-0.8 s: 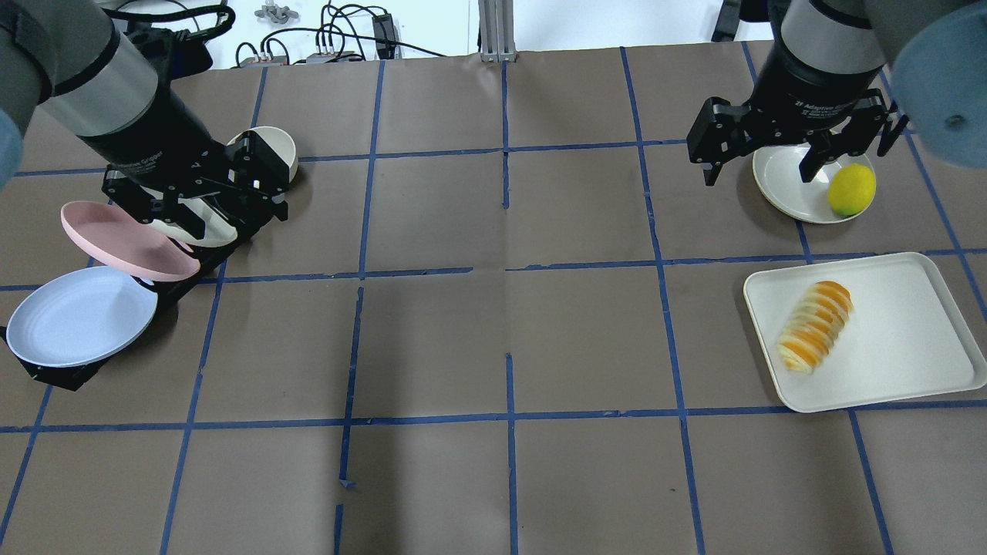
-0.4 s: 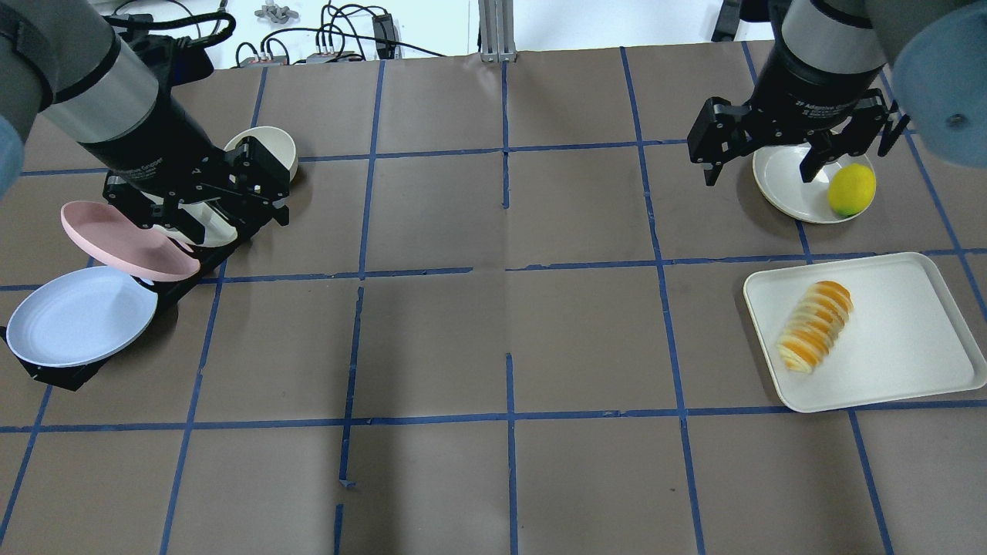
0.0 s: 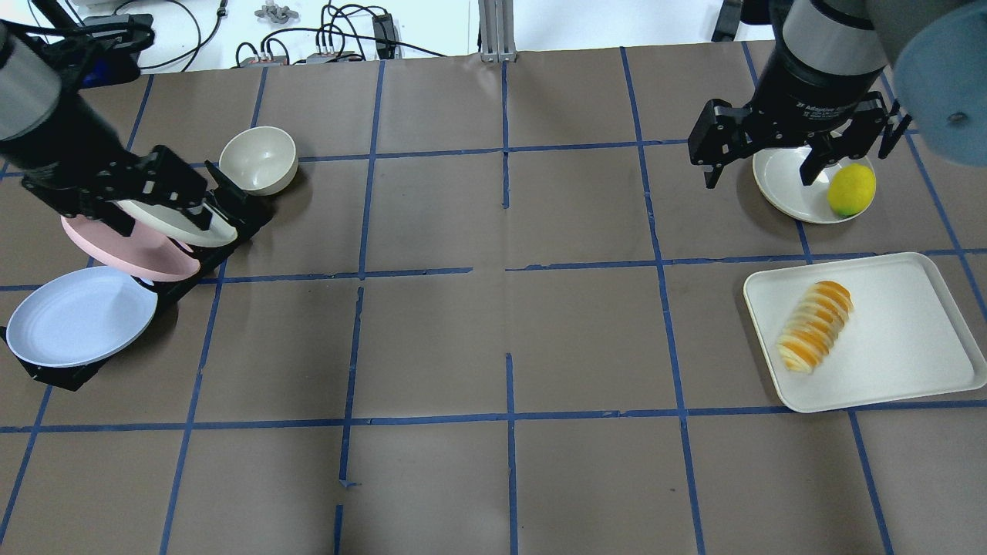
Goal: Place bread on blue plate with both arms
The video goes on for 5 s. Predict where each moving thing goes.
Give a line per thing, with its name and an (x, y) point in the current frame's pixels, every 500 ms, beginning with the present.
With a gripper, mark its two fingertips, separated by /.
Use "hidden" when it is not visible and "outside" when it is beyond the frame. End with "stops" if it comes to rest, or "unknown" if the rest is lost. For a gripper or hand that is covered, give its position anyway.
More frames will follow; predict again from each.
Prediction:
blue plate: (82, 316) (82, 316) (82, 316) (82, 316) (82, 316) (82, 316) (80, 313) (61, 309) (38, 309) (111, 281) (270, 249)
robot's left gripper: (134, 231)/(206, 224) outside/(31, 278) outside outside/(23, 284) (30, 273)/(57, 279) (43, 282)/(67, 287) (58, 292)/(66, 293) (26, 279)/(28, 280) outside outside (214, 218)/(218, 218)
robot's right gripper: (712, 181)/(799, 179) (803, 180)/(893, 190) (881, 217)/(971, 236) (922, 228)/outside (900, 236)/(982, 262) (858, 251)/(928, 278) (840, 247)/(904, 273) (806, 260)/(863, 286) (793, 279)/(849, 305) (787, 295)/(843, 320) (789, 297)/(837, 320)

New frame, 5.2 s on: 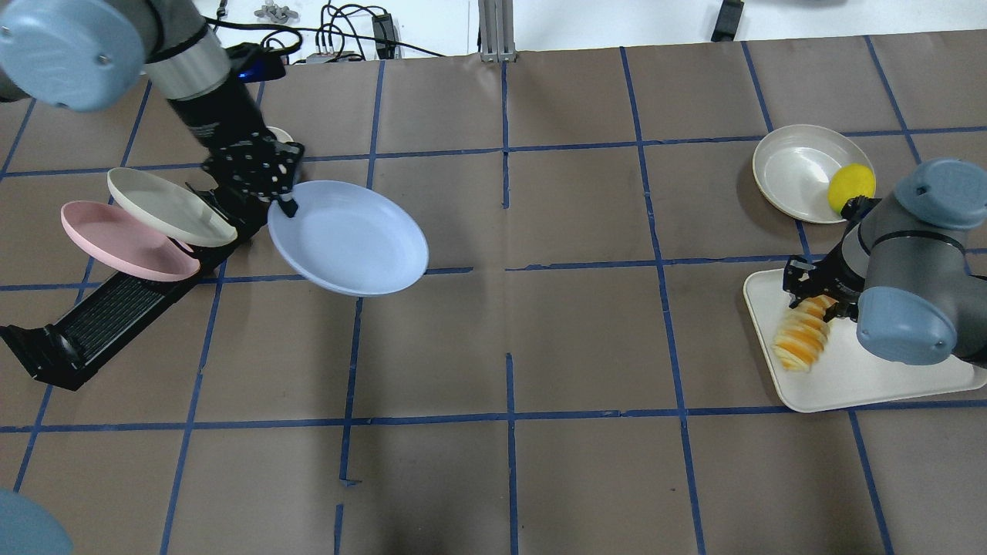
blue plate: (349, 237) (487, 232) (522, 245) (501, 274) stops
striped bread roll: (807, 328) (800, 328) (799, 308) (741, 264) (656, 235) (570, 255) (528, 265) (509, 265) (500, 260) stops
robot's left gripper: (283, 214)/(287, 214) (430, 222)/(434, 221) (461, 239)/(466, 237) (420, 247)/(460, 235) (314, 219)/(371, 214) (152, 207)/(217, 205) (84, 213)/(157, 212) (90, 231)/(166, 227) (103, 256)/(178, 251) (129, 258)/(203, 253) (220, 251)/(292, 247)
robot's right gripper: (793, 301)/(826, 317) (803, 308)/(810, 311) (807, 280)/(813, 283) (742, 229)/(748, 230) (650, 200)/(656, 200) (561, 225)/(566, 224) (516, 241)/(521, 240) (503, 244)/(514, 241) (479, 244)/(526, 231) (473, 221)/(531, 204) (519, 148)/(582, 130)

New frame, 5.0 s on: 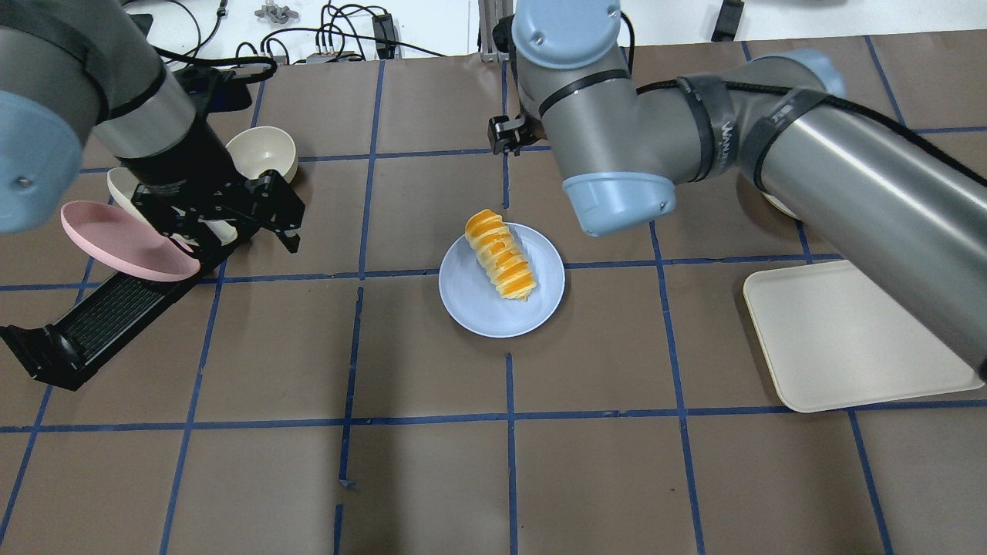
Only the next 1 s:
robot's left gripper: (225, 250)/(297, 246) (274, 234)/(342, 234) (185, 223)/(257, 223)
robot's right gripper: (523, 144)/(587, 126) (653, 130)/(729, 110) (689, 162)/(772, 153)

